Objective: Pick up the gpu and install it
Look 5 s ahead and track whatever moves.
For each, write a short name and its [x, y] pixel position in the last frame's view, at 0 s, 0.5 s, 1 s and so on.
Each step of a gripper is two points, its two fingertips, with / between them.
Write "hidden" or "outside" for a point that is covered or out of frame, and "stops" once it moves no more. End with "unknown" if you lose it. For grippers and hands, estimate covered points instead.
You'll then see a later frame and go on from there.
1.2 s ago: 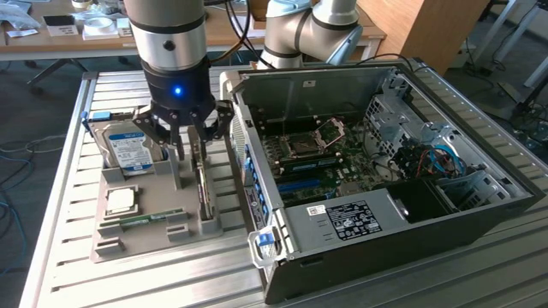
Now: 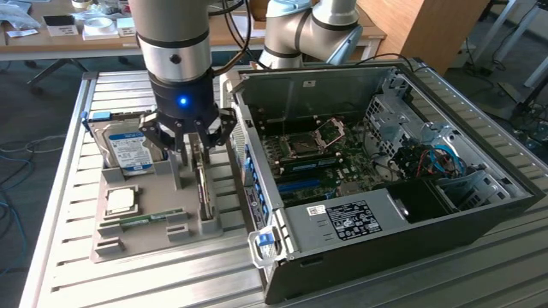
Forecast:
gripper: [207, 159]/[188, 161] [208, 163]/[189, 165] [208, 165]/[189, 167] [209, 166]/[190, 168] [209, 168]/[190, 170] [209, 168]/[190, 170] [210, 171]/[191, 173] [210, 174]/[191, 176] [210, 176]/[192, 178] stops

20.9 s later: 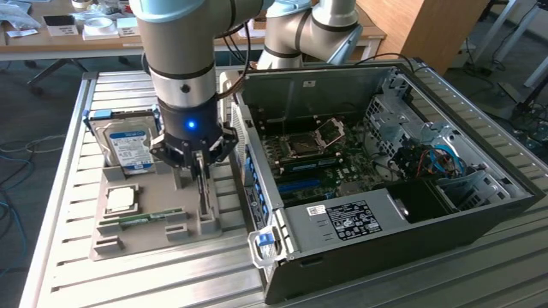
graphics card: [202, 175] [201, 170] [200, 164] [200, 159] [199, 155] [198, 151] [197, 143] [196, 136] [195, 130] [195, 126] [194, 123]
gripper: [206, 174]/[197, 175] [206, 169]/[196, 170] [205, 163]/[195, 164] [205, 158]/[194, 160] [204, 155]/[193, 156] [203, 150]/[193, 151] [203, 143]/[192, 145] [202, 136]/[191, 138] [201, 131]/[190, 132] [201, 126]/[189, 128] [201, 125]/[189, 126]

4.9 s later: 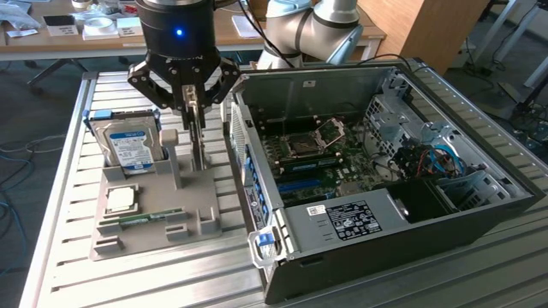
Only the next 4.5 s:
graphics card: [194, 123] [194, 123] [194, 120] [193, 115] [193, 110] [192, 106] [192, 106] [192, 104] [191, 102] [191, 99]
gripper: [201, 125]/[189, 126] [201, 125]/[189, 126] [200, 122]/[188, 123] [200, 116]/[187, 117] [199, 111]/[187, 112] [199, 107]/[186, 108] [199, 107]/[186, 108] [199, 106]/[186, 107] [198, 101]/[185, 102] [198, 100]/[185, 101]

